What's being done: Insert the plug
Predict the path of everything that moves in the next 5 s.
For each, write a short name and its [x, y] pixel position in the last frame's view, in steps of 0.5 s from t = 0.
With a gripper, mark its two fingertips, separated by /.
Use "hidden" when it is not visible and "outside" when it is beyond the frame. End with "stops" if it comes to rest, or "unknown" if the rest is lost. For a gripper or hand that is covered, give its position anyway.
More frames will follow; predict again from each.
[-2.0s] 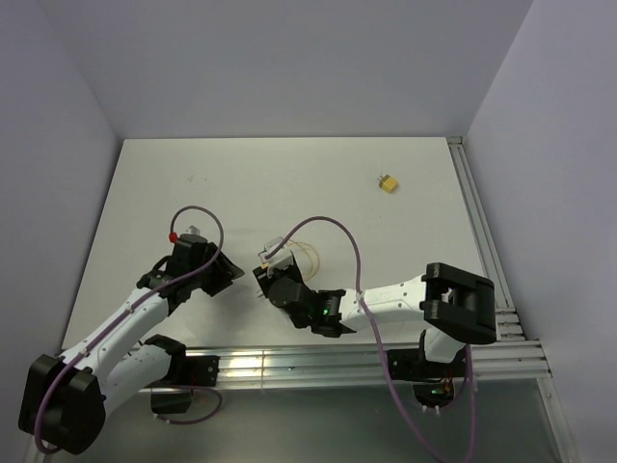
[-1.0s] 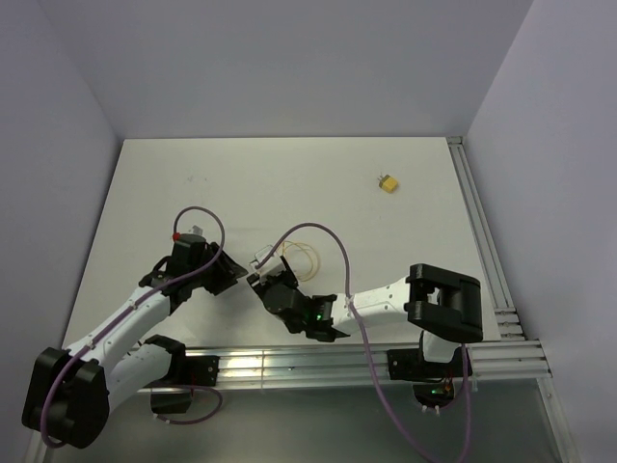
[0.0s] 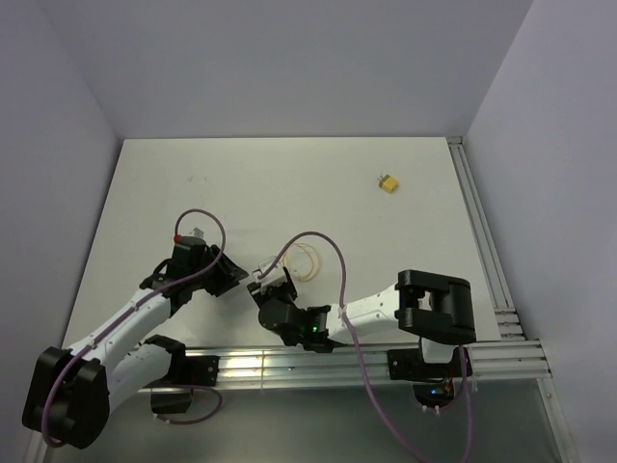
orange-yellow charger: hidden hidden hidden hidden hidden hidden [248, 284] [249, 284] hidden [267, 294] [267, 294]
thin yellow cable: [300, 262] [298, 265] [294, 266] [293, 267] [291, 270] [290, 272] [290, 273] [293, 274] stops
robot's left gripper: [238, 281]/[246, 273] [242, 284]/[249, 277] [245, 282]/[248, 279] [245, 281]/[248, 278] [246, 282]/[248, 280] [245, 280]/[247, 278] [246, 282]/[249, 278] [245, 283]/[251, 278] [243, 273]/[251, 266] [231, 271]/[245, 260] [237, 294]/[238, 294]
robot's right gripper: [258, 280]/[273, 272] [252, 282]/[267, 273] [250, 281]/[263, 271] [251, 284]/[265, 276] [246, 290]/[261, 283] [241, 289]/[257, 282] [240, 289]/[255, 283] [252, 295]/[274, 283] [261, 299]/[286, 282] [287, 293]/[311, 285] [307, 291]/[320, 289]

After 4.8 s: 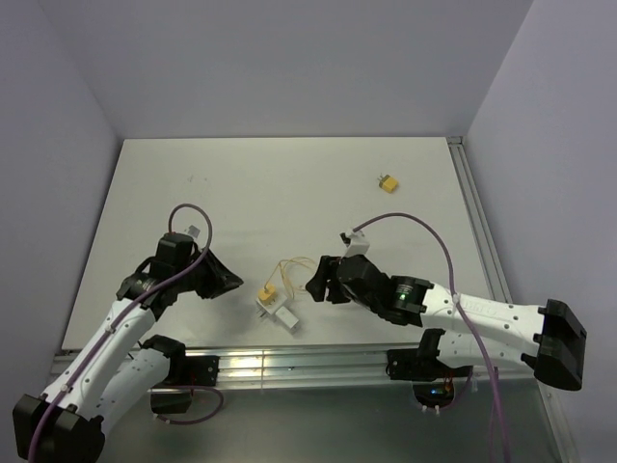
white socket adapter: [277, 311] [277, 311] [279, 310] [275, 308] [273, 303] [271, 297] stops
orange-yellow charger: [267, 294] [267, 294] [270, 292] [275, 286] [276, 281] [276, 277] [277, 276] [276, 276] [273, 276] stops
thin yellow cable: [297, 275] [297, 275] [299, 275] [308, 287] [311, 291] [313, 294] [310, 289] [302, 268] [287, 228] [284, 239] [286, 248]
robot's left gripper: [237, 284]/[241, 280] [245, 314]/[245, 314] [260, 315]/[260, 315] [261, 301]/[261, 301] [257, 281]/[257, 281] [240, 274]/[244, 271] [235, 269]/[241, 266] stops
robot's right gripper: [307, 285]/[326, 284] [308, 295]/[309, 294] [296, 294]/[298, 294] [290, 294]/[291, 294] [294, 288]/[298, 287] [305, 278]/[327, 275] [322, 292]/[338, 292] [333, 278]/[333, 278] [306, 216]/[306, 216] [290, 229]/[292, 228] [292, 237]/[302, 235]

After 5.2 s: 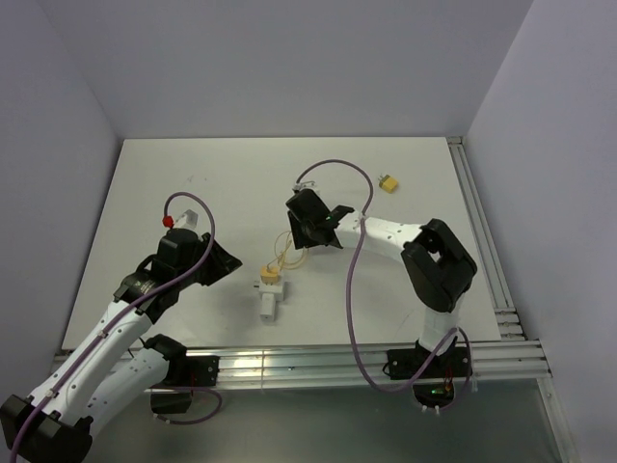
yellow plug: [388, 183] [388, 183] [388, 183] [388, 183] [388, 183] [388, 183] [388, 183] [388, 184] [388, 185] [342, 181] [307, 238]
robot's left gripper: [233, 266]/[239, 261] [233, 266]/[240, 261] [231, 265]/[239, 260] [233, 262]/[241, 257] [236, 260]/[244, 255] [236, 260]/[244, 255] [236, 260]/[245, 256] [236, 260]/[245, 256] [236, 261]/[245, 256] [250, 256]/[259, 252] [261, 257]/[273, 253]
robot's right gripper: [299, 241]/[313, 238] [324, 237]/[345, 236] [366, 170]/[390, 185] [382, 169]/[401, 183] [383, 174]/[398, 184] [384, 176]/[398, 185] [385, 178]/[397, 187] [383, 181]/[395, 189] [383, 184]/[395, 191] [337, 184]/[353, 186] [297, 259]/[308, 248]

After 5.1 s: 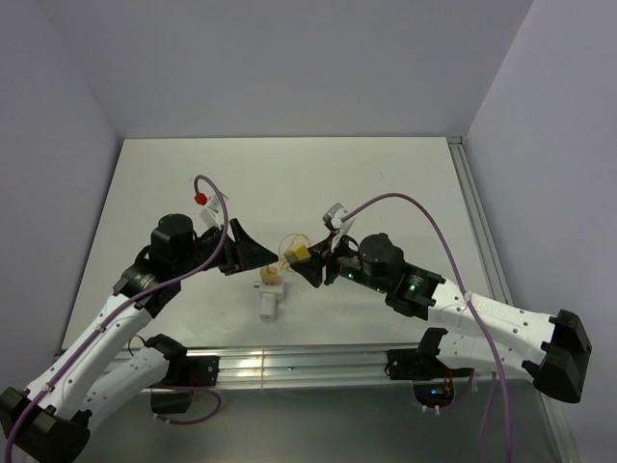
yellow plug: [297, 254] [291, 260] [288, 263] [291, 268] [289, 273] [286, 279] [285, 283] [284, 285] [285, 282] [296, 273] [309, 271]
robot's left gripper: [265, 260]/[277, 256] [276, 265]/[286, 262] [281, 265]/[286, 264] [287, 269]/[291, 268] [284, 269]/[287, 271] [282, 275]/[283, 279] [284, 279]/[285, 283] [284, 281]/[284, 286] [284, 281]/[284, 286] [251, 252]/[264, 251] [235, 280]/[255, 274]
robot's right gripper: [292, 264]/[303, 252] [282, 277]/[292, 264] [279, 275]/[288, 262] [288, 280]/[298, 267] [302, 290]/[311, 275] [301, 288]/[304, 274] [292, 286]/[294, 276] [288, 284]/[288, 278] [286, 286]/[286, 281] [299, 264]/[303, 261] [312, 272]/[318, 271]

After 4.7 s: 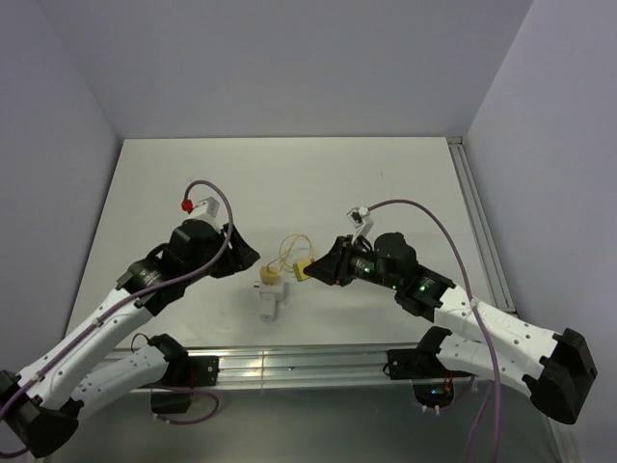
yellow plug: [304, 269] [313, 272] [320, 272] stops
robot's left gripper: [240, 260]/[257, 254] [236, 282]/[259, 274] [247, 290]/[270, 283] [252, 299]/[278, 293] [256, 288]/[279, 282] [257, 285]/[280, 279] [260, 285]/[283, 280] [261, 286]/[285, 281] stops
robot's right gripper: [305, 268]/[310, 267] [314, 271]/[319, 271] [320, 270]/[325, 271] stops

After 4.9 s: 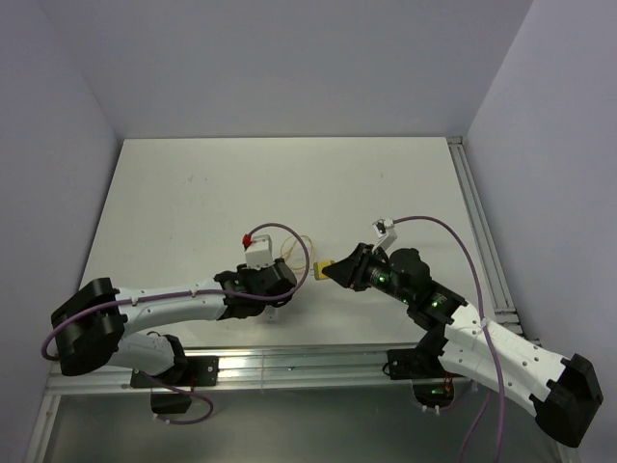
yellow plug: [324, 270] [322, 274] [316, 283] [305, 288] [299, 290] [296, 290] [296, 292] [297, 292] [296, 290] stops
thin yellow cable: [294, 253] [294, 253] [294, 268] [288, 271] [287, 273] stops
robot's left gripper: [263, 289]/[285, 285] [266, 288]/[286, 285] [264, 297]/[281, 293] stops
robot's right gripper: [324, 268]/[329, 269] [322, 272]/[327, 273] [315, 283]/[321, 284] [301, 287]/[307, 289] [296, 289]/[302, 291] [295, 287]/[301, 290] [294, 290]/[300, 294] [296, 290]/[302, 294] [294, 288]/[300, 292] stops

